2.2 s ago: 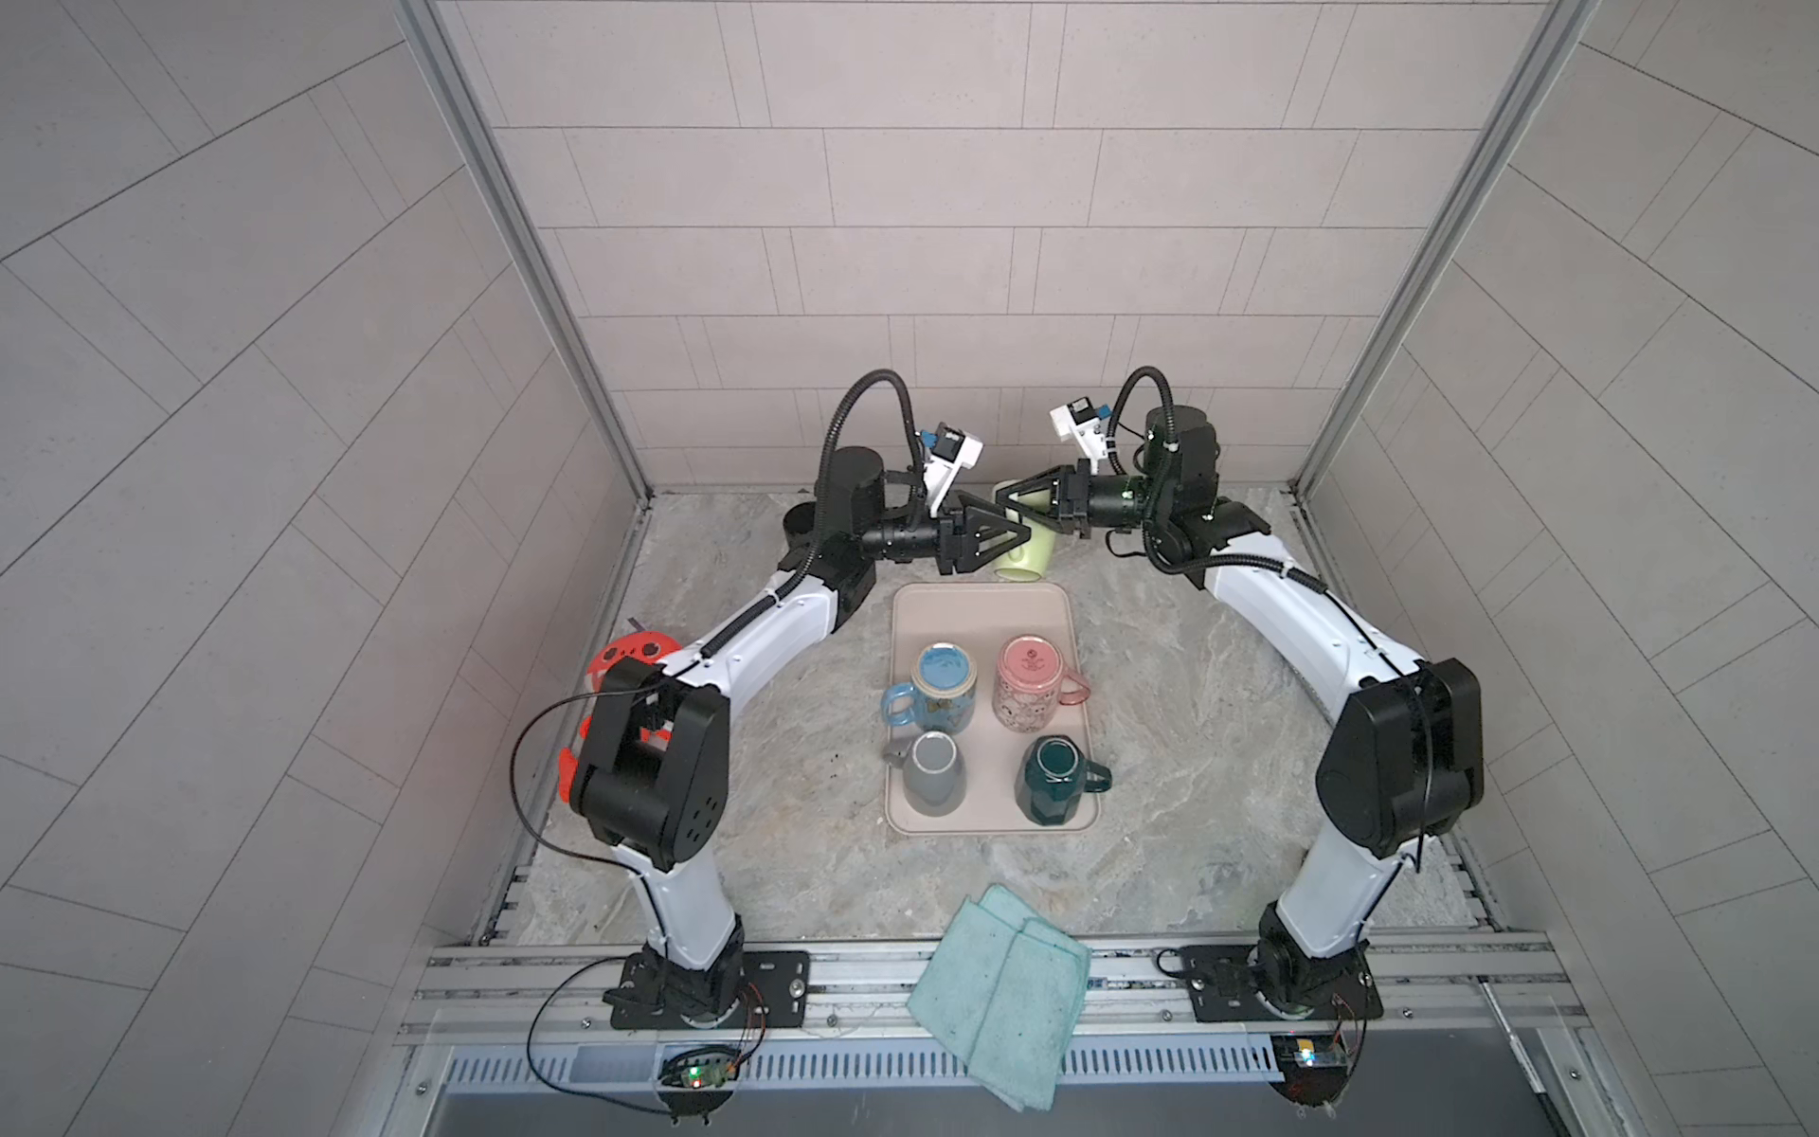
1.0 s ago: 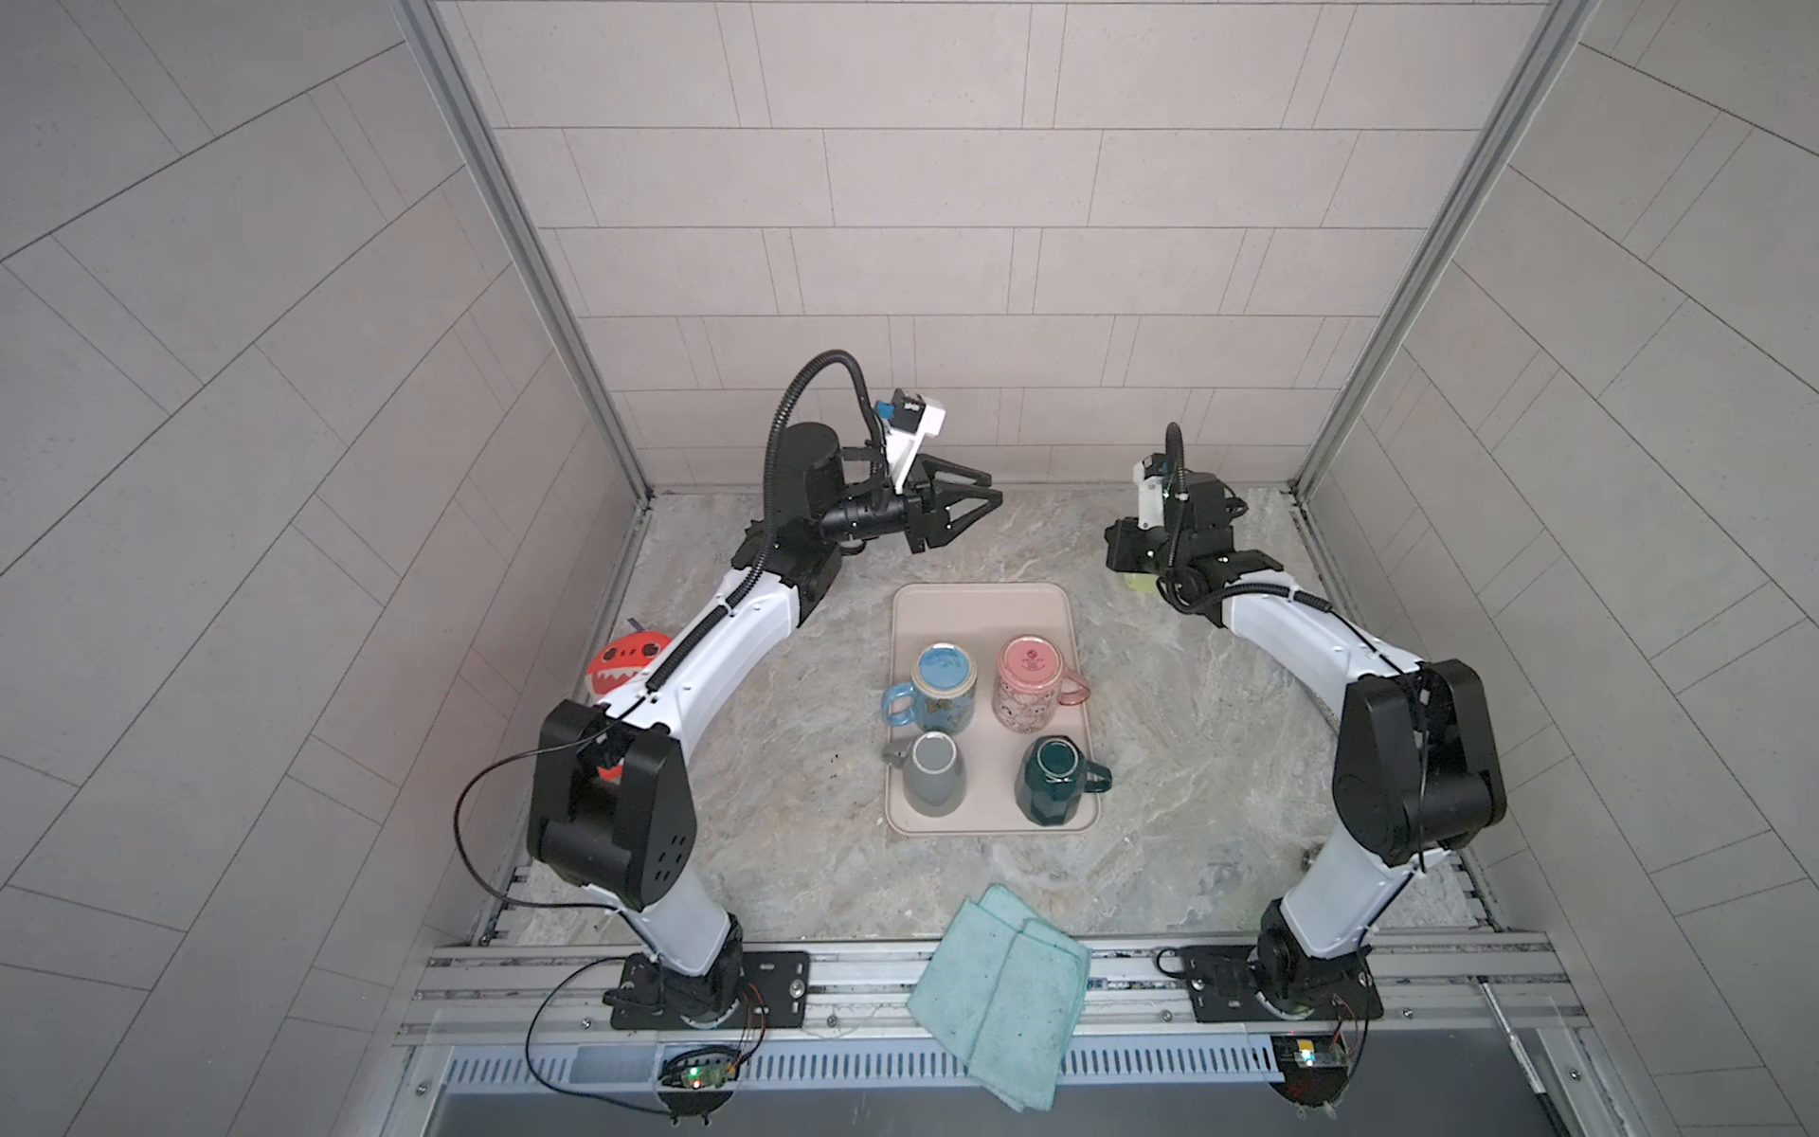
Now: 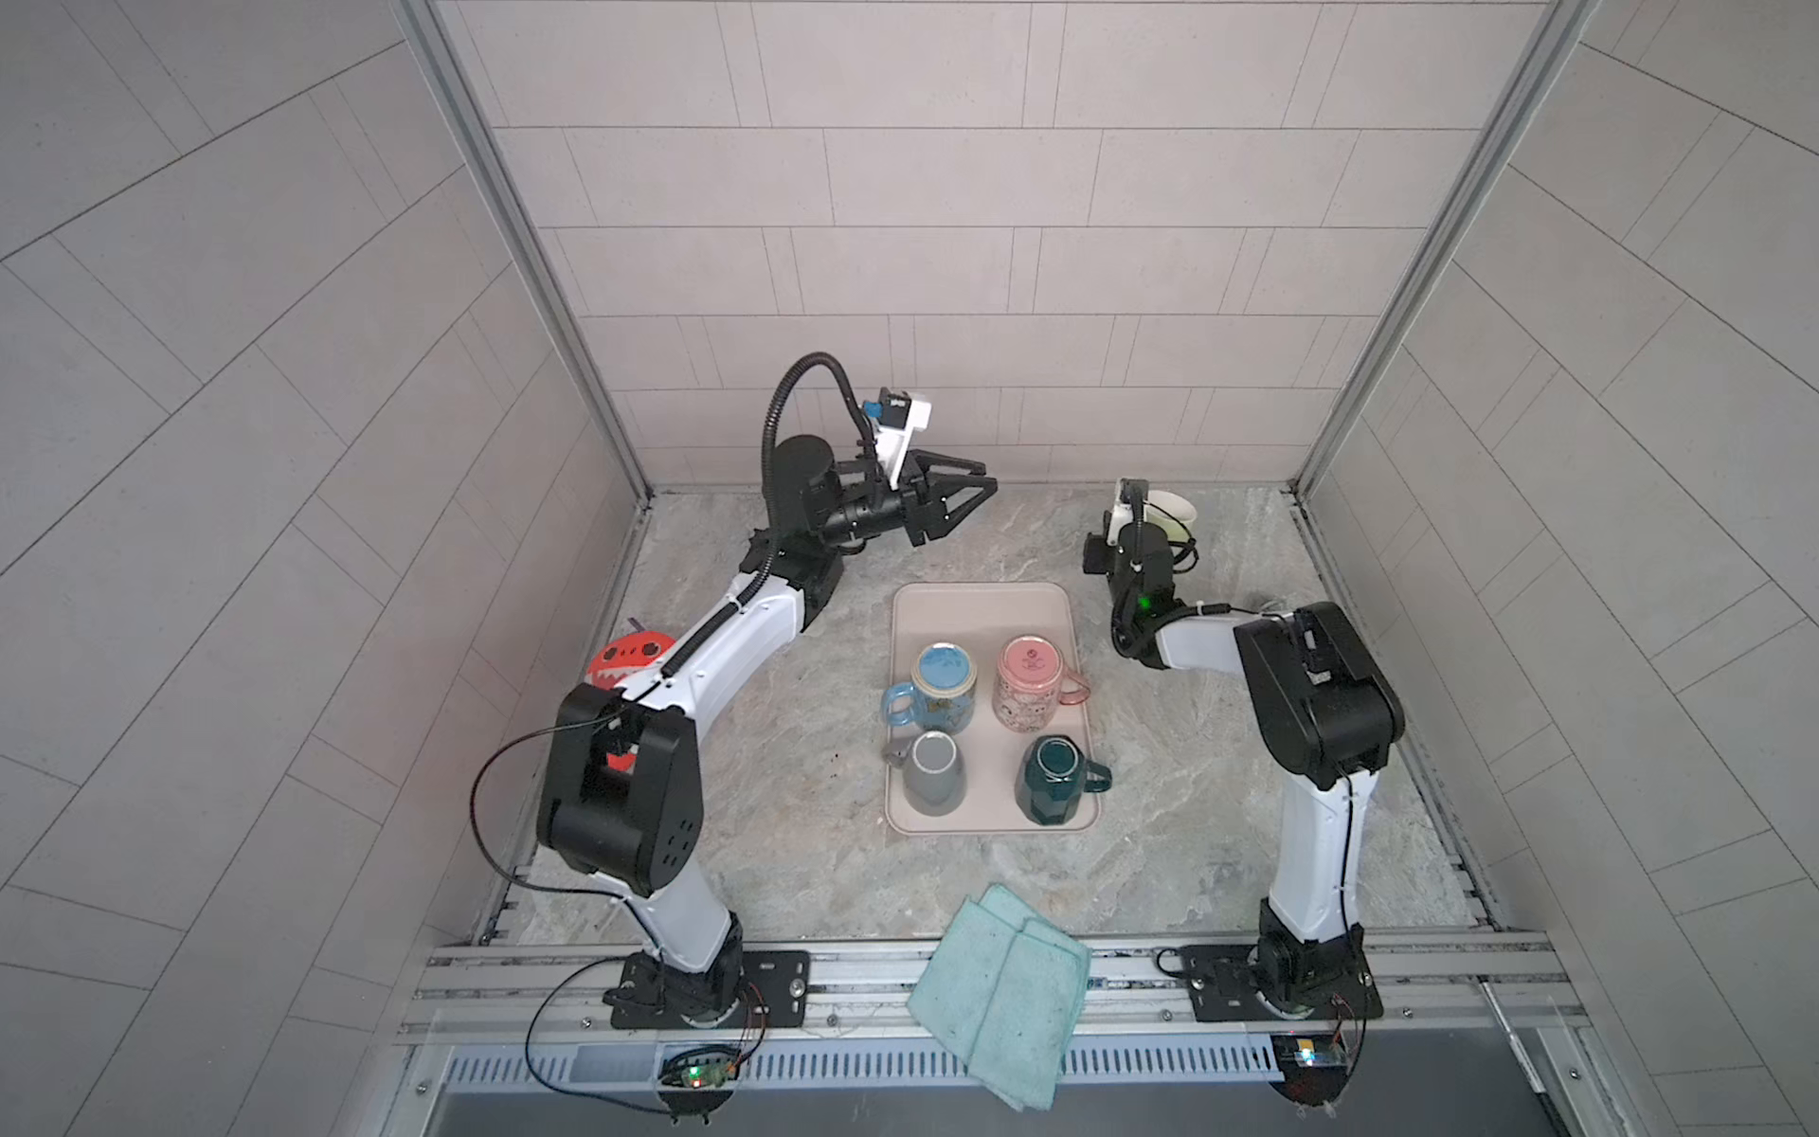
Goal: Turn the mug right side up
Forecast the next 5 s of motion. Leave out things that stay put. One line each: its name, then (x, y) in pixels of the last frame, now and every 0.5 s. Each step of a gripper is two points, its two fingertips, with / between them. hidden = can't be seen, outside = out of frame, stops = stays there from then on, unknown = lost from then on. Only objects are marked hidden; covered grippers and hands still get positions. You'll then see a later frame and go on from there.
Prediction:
left gripper: (986, 466)/(998, 486) (983, 465)/(996, 485) (981, 463)/(995, 483) (981, 463)/(995, 483) (981, 464)/(995, 483) (981, 466)/(995, 484) (980, 466)/(995, 486) (978, 465)/(994, 485) (962, 458)/(981, 478) (919, 456)/(945, 473) (871, 472)/(899, 484)
right gripper: (1131, 517)/(1140, 520) (1127, 514)/(1136, 517) (1123, 512)/(1131, 514) (1125, 515)/(1134, 518) (1122, 518)/(1135, 521) (1114, 521)/(1137, 524) (1101, 526)/(1140, 529) (1094, 529)/(1140, 532) (1088, 514)/(1132, 518) (1086, 514)/(1127, 523) (1095, 569)/(1145, 587)

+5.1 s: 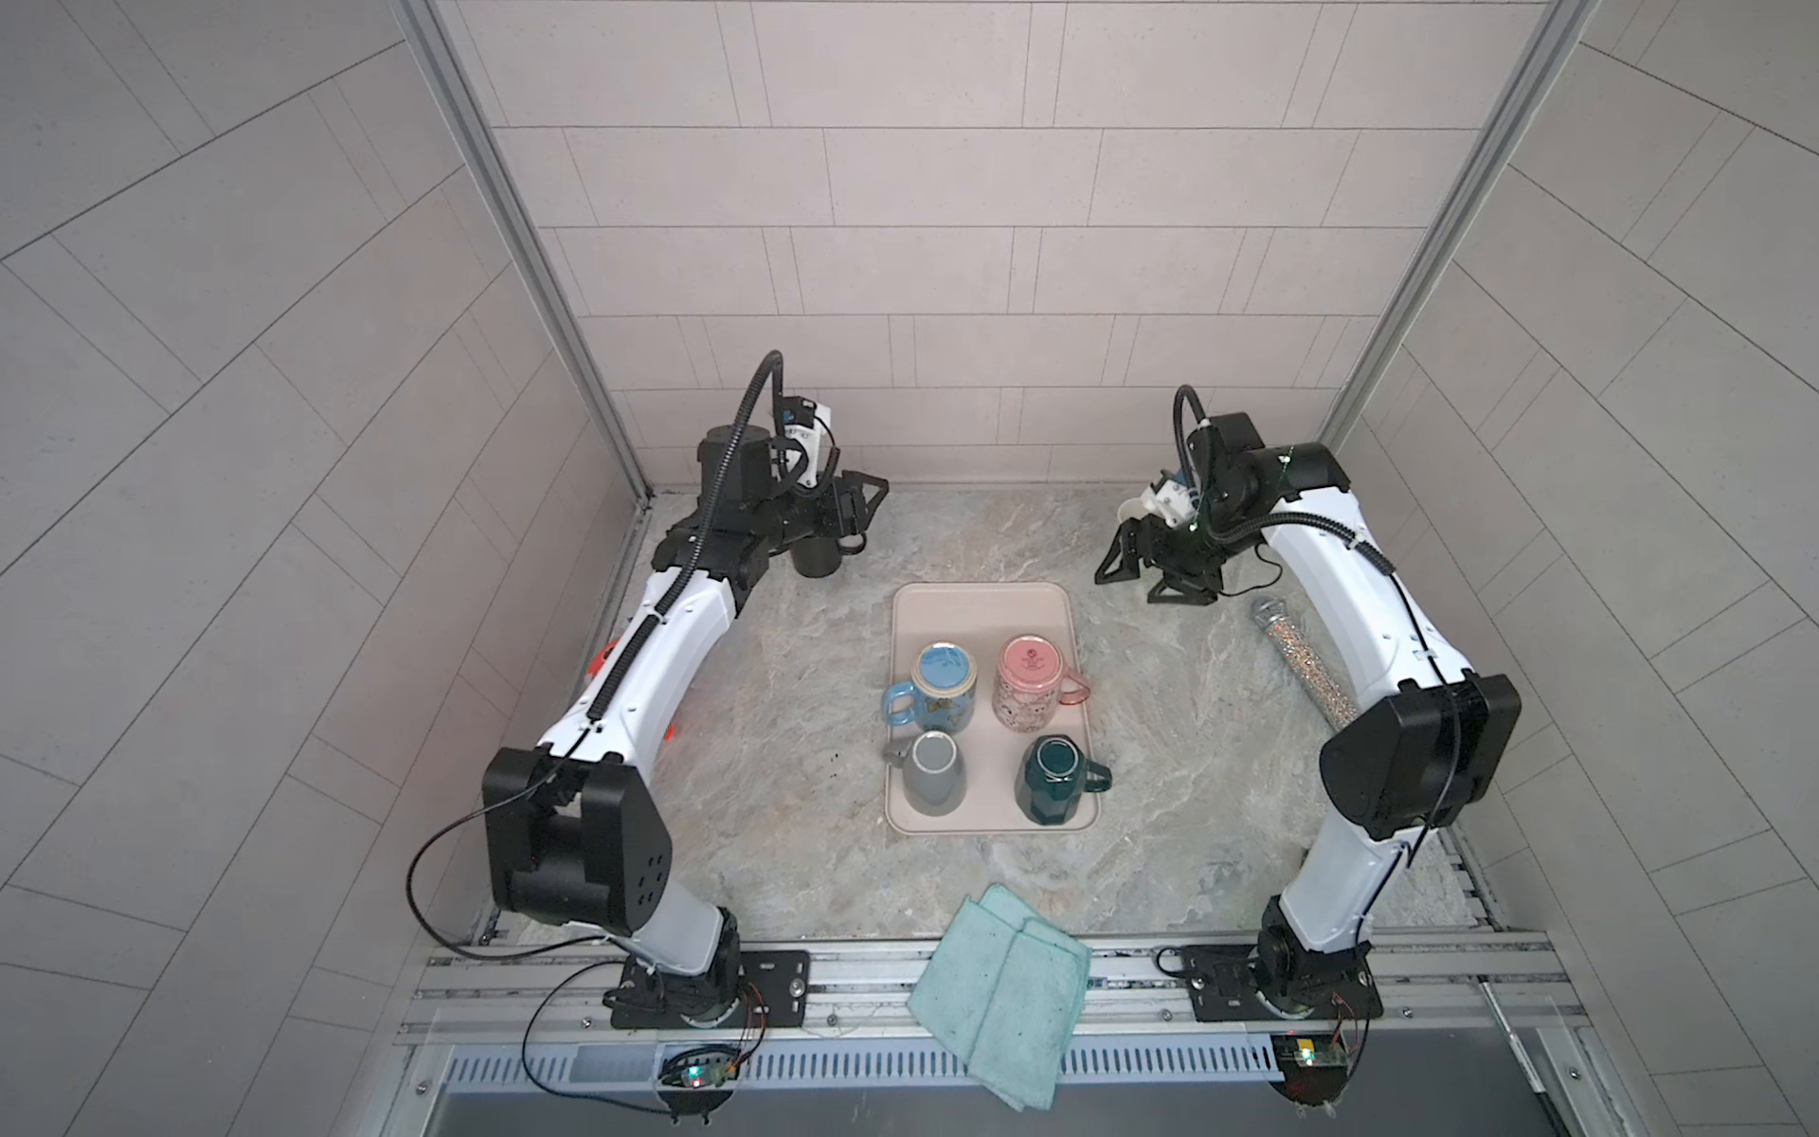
right gripper: (1097, 580)/(1148, 600) (1080, 645)/(1120, 696) (1071, 648)/(1106, 698) (1062, 651)/(1092, 699) (1056, 653)/(1082, 699) (1054, 656)/(1070, 691) (1054, 658)/(1061, 675) (1050, 642)/(1058, 653) (1037, 614)/(1046, 623) (1024, 612)/(1033, 621) (1015, 603)/(1023, 611)

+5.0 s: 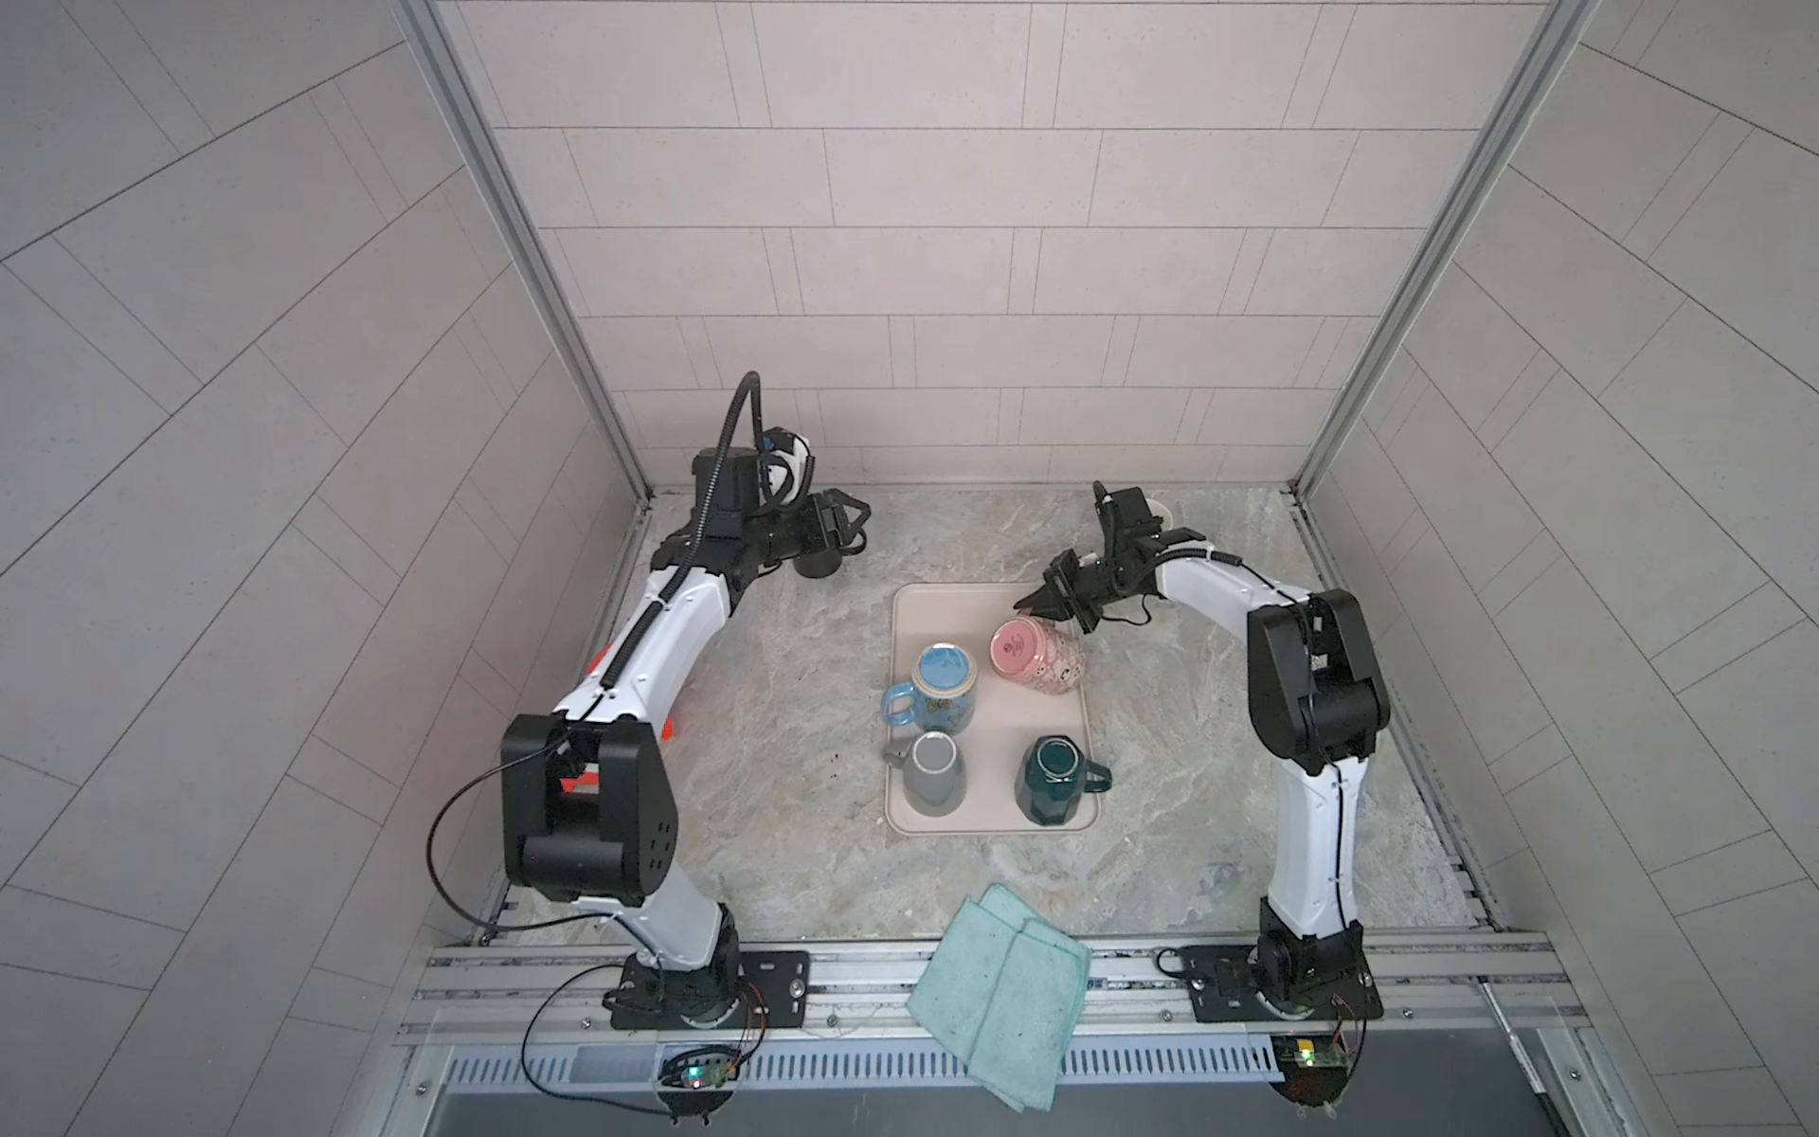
pink patterned mug: (1037, 654) (1032, 642) (1032, 628) (1027, 607) (1018, 572) (1004, 539) (987, 533) stops
left gripper: (836, 492)/(870, 509) (838, 489)/(873, 506) (842, 478)/(876, 494) (854, 454)/(886, 466) (894, 439)/(915, 447) (940, 472)/(949, 482) (957, 485)/(961, 500) (964, 483)/(967, 500) (965, 485)/(967, 502) stops
right gripper: (1015, 603)/(1023, 611) (1009, 594)/(1018, 603) (1002, 582)/(1010, 588) (986, 575)/(995, 581) (974, 563)/(982, 570) (970, 535)/(978, 544) (953, 534)/(962, 543) stops

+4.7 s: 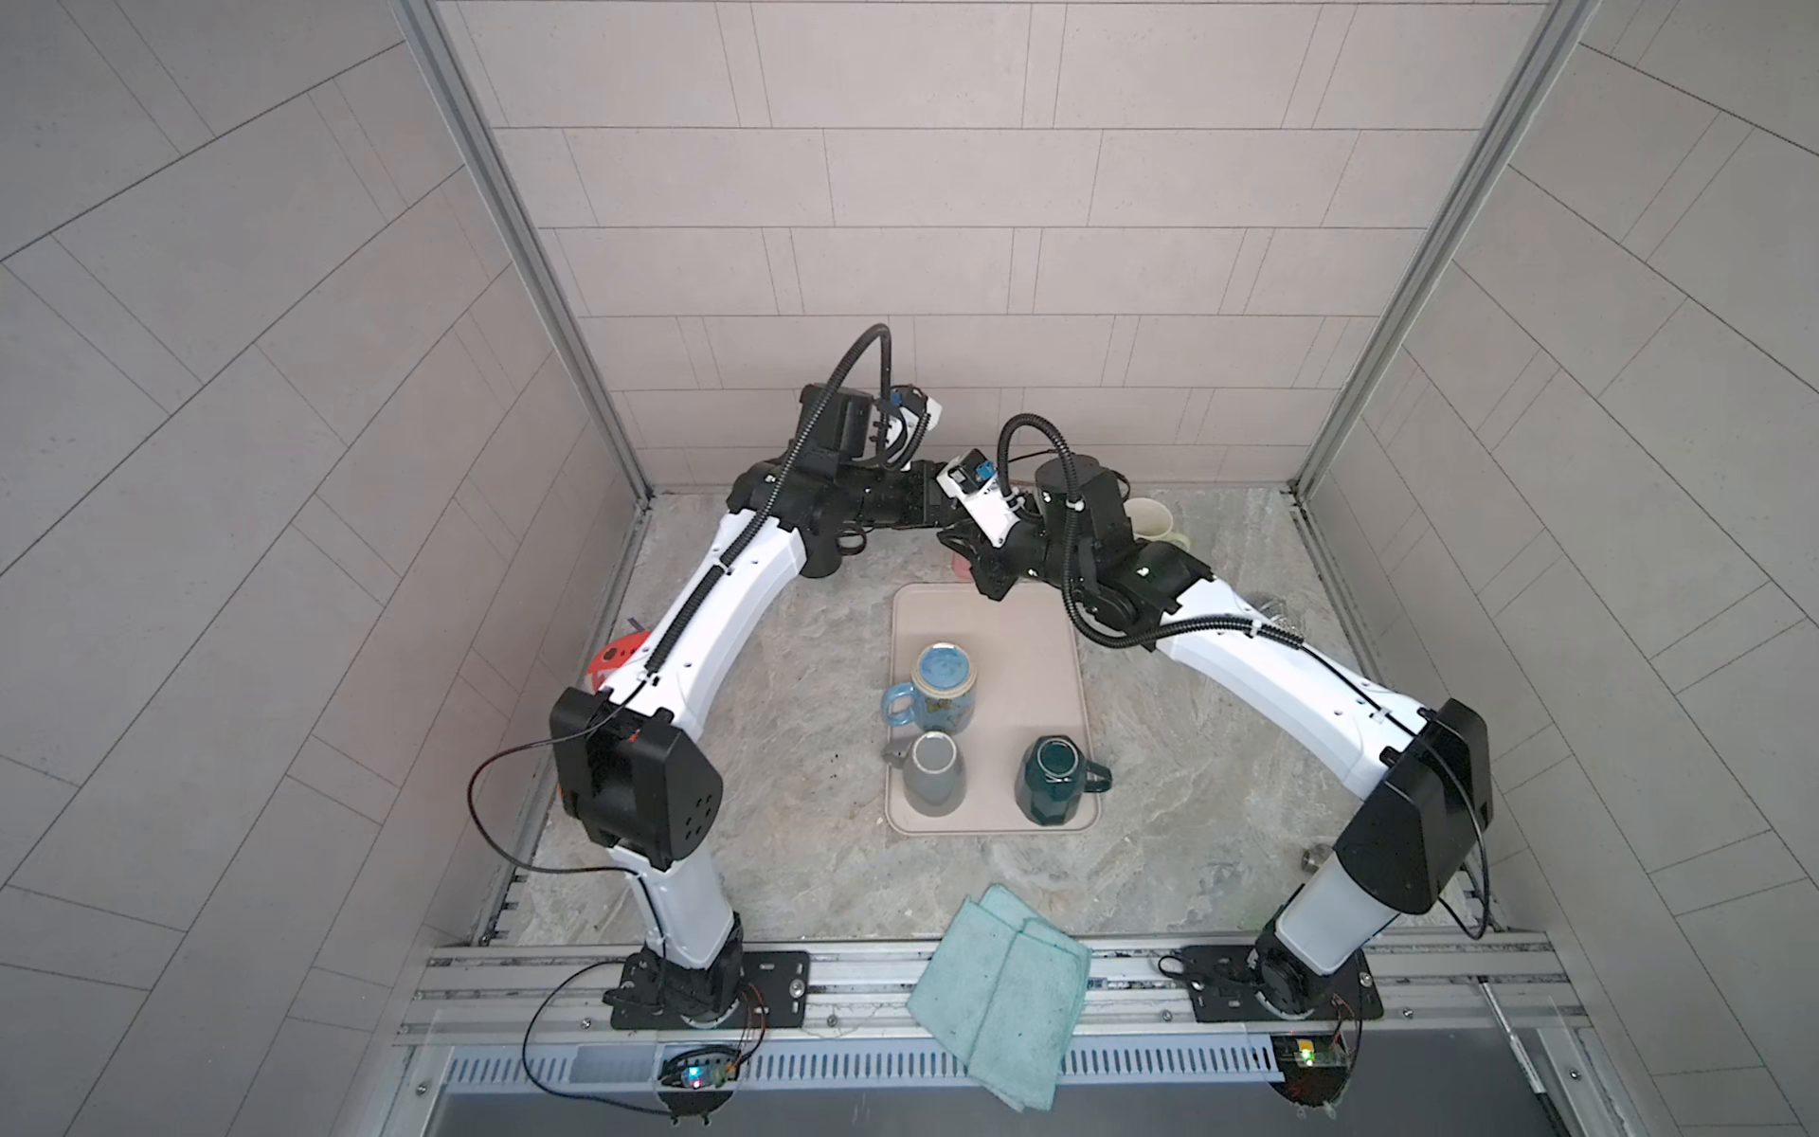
pink patterned mug: (983, 537) (983, 534) (981, 534) (979, 533) (974, 533) (957, 526) (928, 512) (923, 504) (918, 511) stops
left gripper: (964, 497)/(964, 512) (961, 500)/(961, 509) (959, 500)/(959, 509) (960, 499)/(960, 507) (961, 503)/(961, 511) (946, 511)/(947, 518) (920, 517)/(926, 522) (914, 519)/(923, 522) (909, 529)/(918, 532) (905, 538)/(915, 541) (900, 543)/(923, 550)
right gripper: (941, 534)/(949, 540) (941, 534)/(949, 540) (937, 532)/(949, 530) (940, 532)/(961, 517) (976, 525)/(1003, 505) (1013, 526)/(1041, 507) (1030, 525)/(1058, 509) stops

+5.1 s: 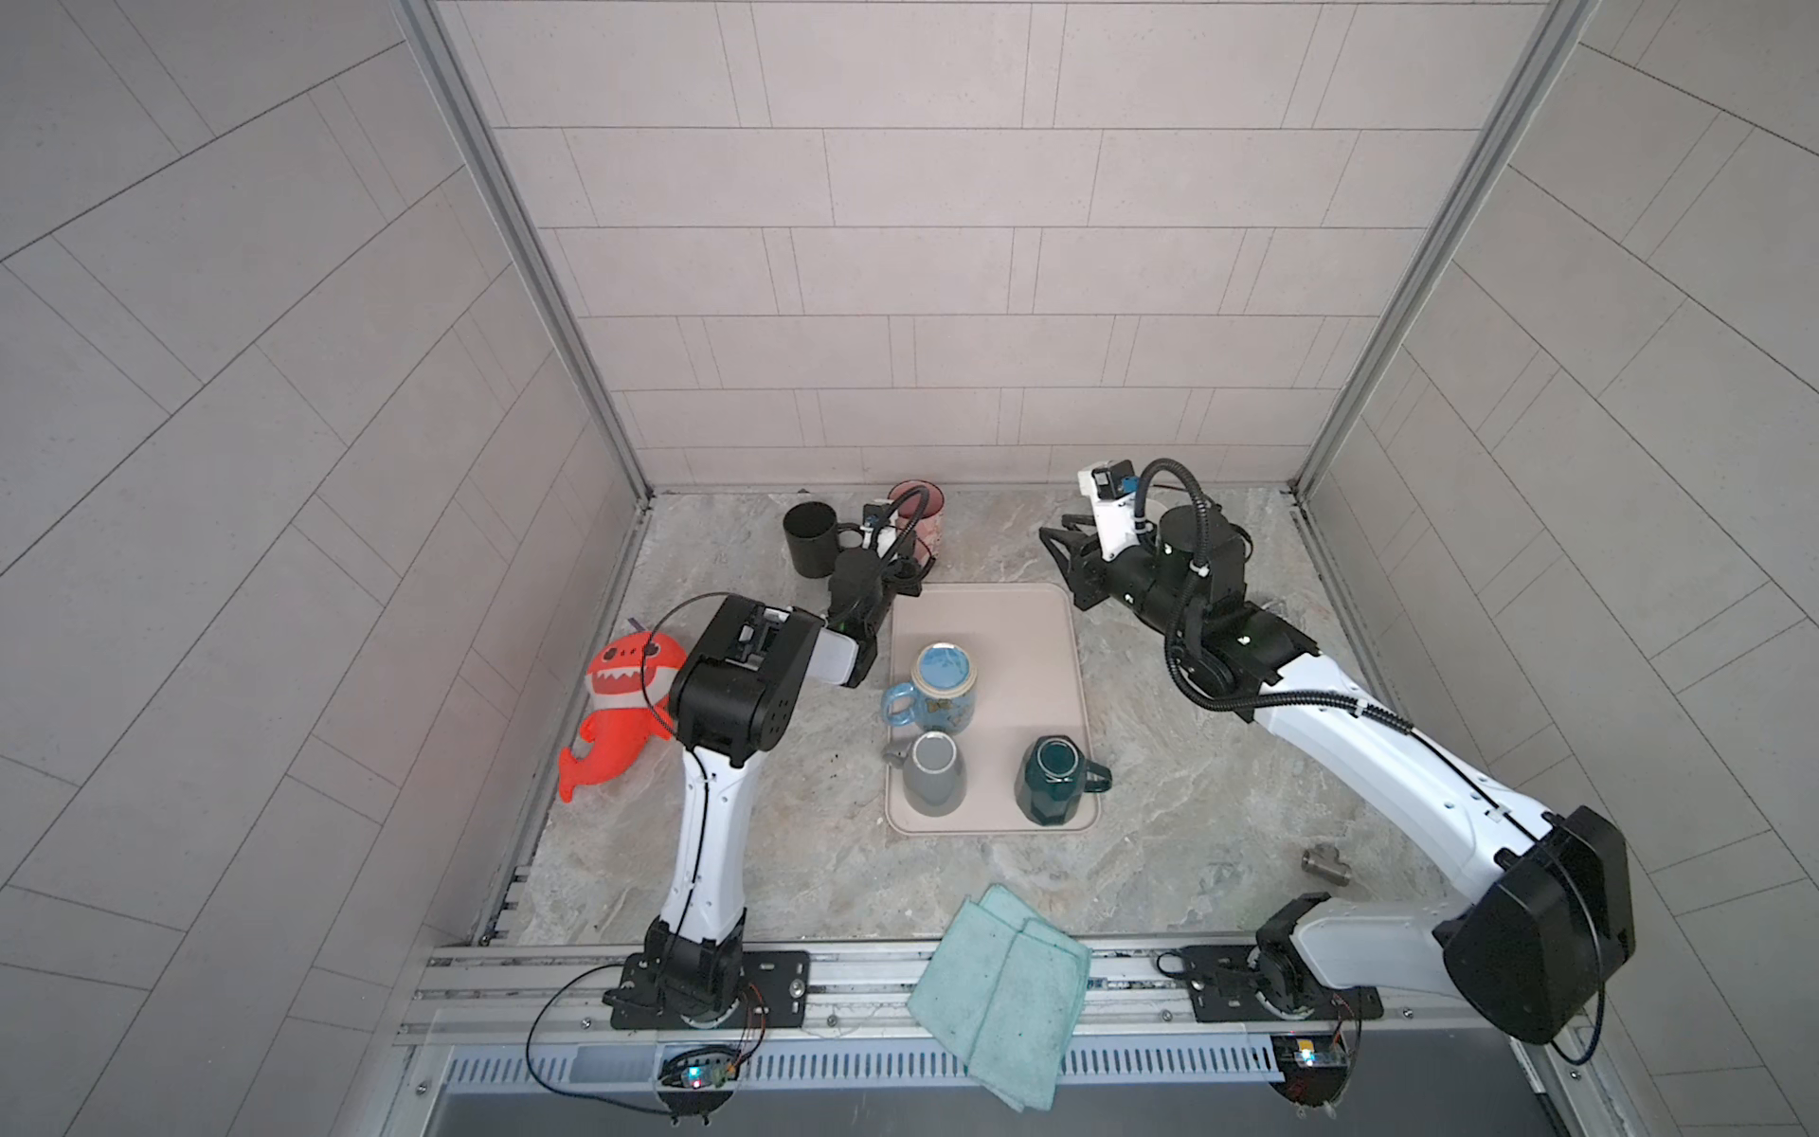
left gripper: (898, 543)/(927, 551) (890, 549)/(932, 563) (881, 557)/(924, 574) (842, 500)/(877, 513) (846, 584)/(875, 573) (858, 694)/(887, 662) (870, 696)/(887, 660) (889, 725)/(908, 688) (894, 715)/(910, 684) stops
right gripper: (1040, 532)/(1063, 517) (1040, 534)/(1066, 520) (1049, 540)/(1074, 529) (1051, 542)/(1074, 531) (1045, 546)/(1068, 535) (1038, 559)/(1061, 548) (1046, 574)/(1069, 566) (1058, 572)/(1078, 563) (1062, 568)/(1082, 561) stops

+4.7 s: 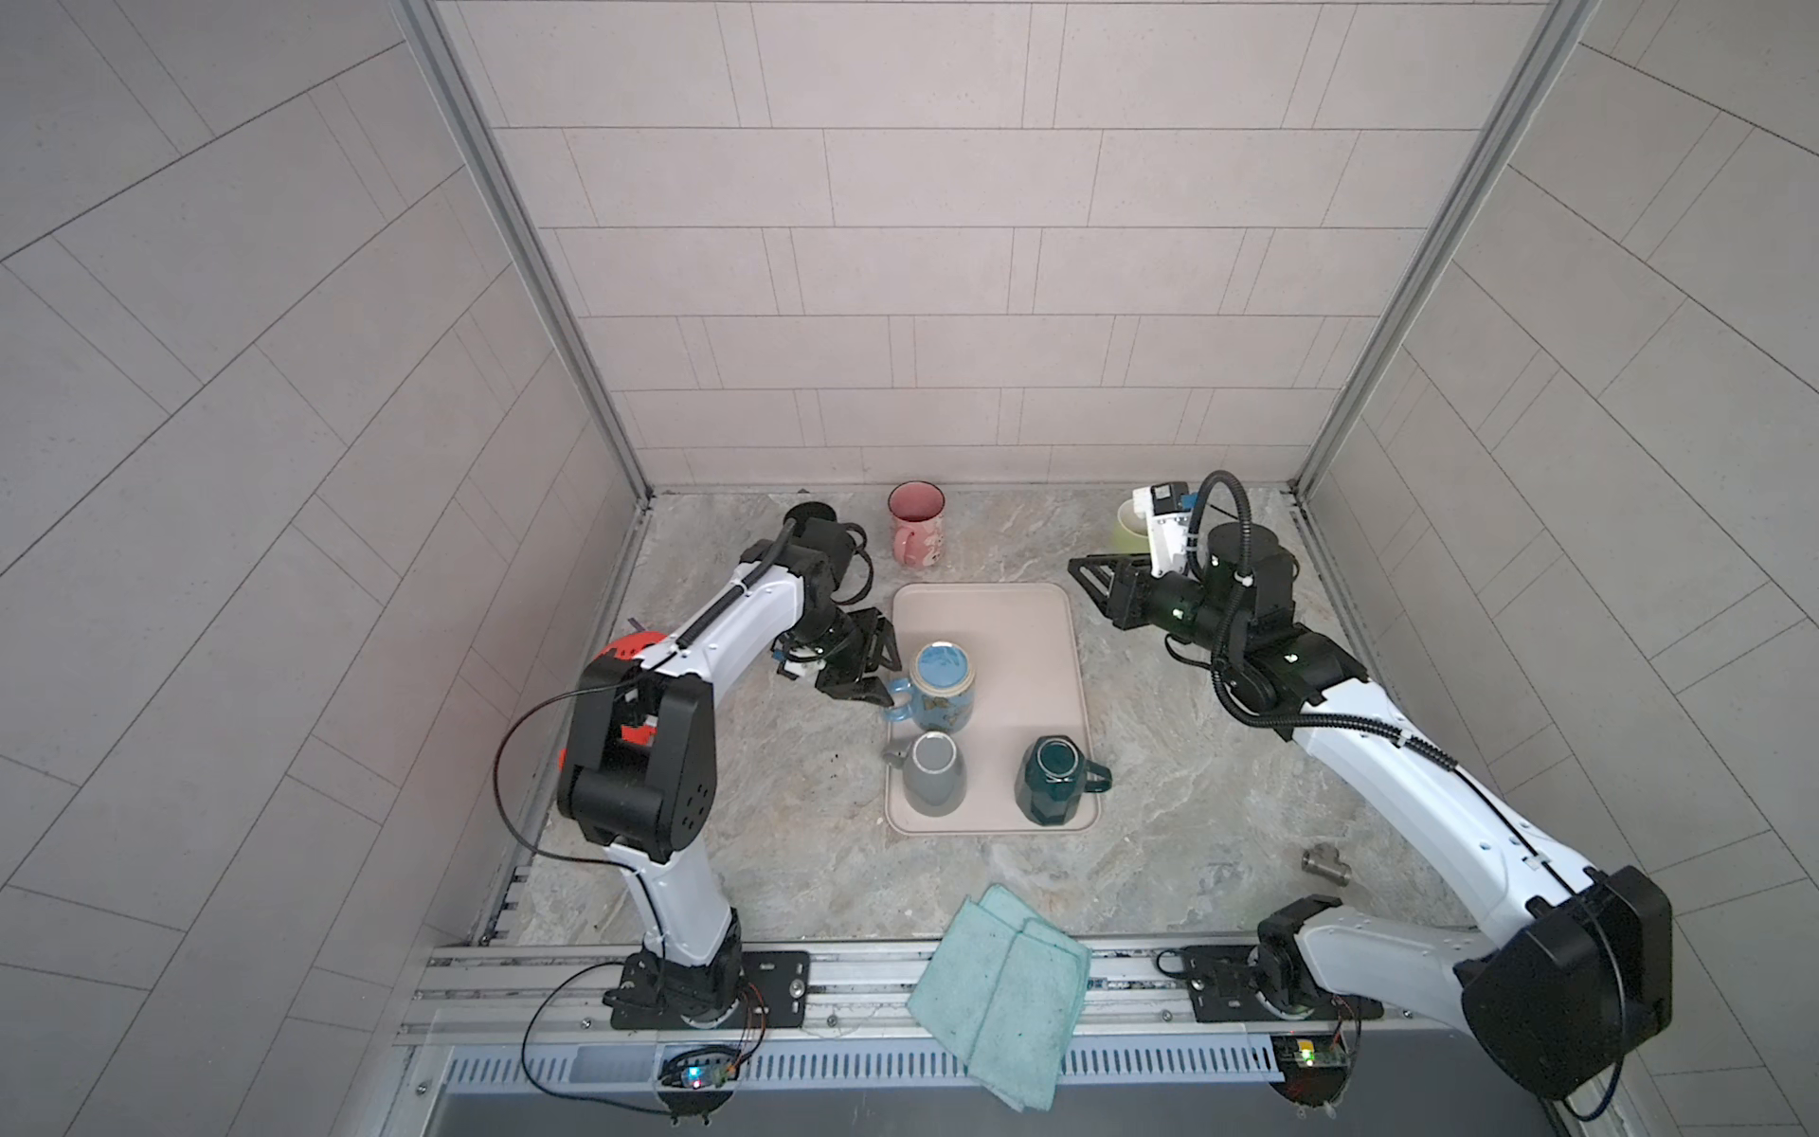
blue patterned mug: (938, 688) (938, 688) (943, 675) (949, 662) (958, 640) (971, 608) (983, 590) (998, 554) (995, 538) (999, 534) (1010, 543)
left gripper: (892, 705)/(907, 679) (892, 702)/(901, 685) (900, 680)/(909, 665) (908, 658)/(916, 646) (917, 629)/(926, 619) (932, 593)/(940, 584) (957, 571)/(963, 560) (983, 543)/(986, 534) (978, 532)/(981, 523) (985, 529)/(987, 520) (995, 536)/(998, 527)
right gripper: (1069, 563)/(1088, 557) (1074, 563)/(1094, 557) (1078, 564)/(1098, 558) (1081, 565)/(1101, 559) (1084, 568)/(1104, 562) (1084, 568)/(1103, 562) (1070, 549)/(1086, 541) (1032, 506)/(1046, 500) (1008, 497)/(1020, 487) (990, 497)/(999, 482) (979, 500)/(983, 480)

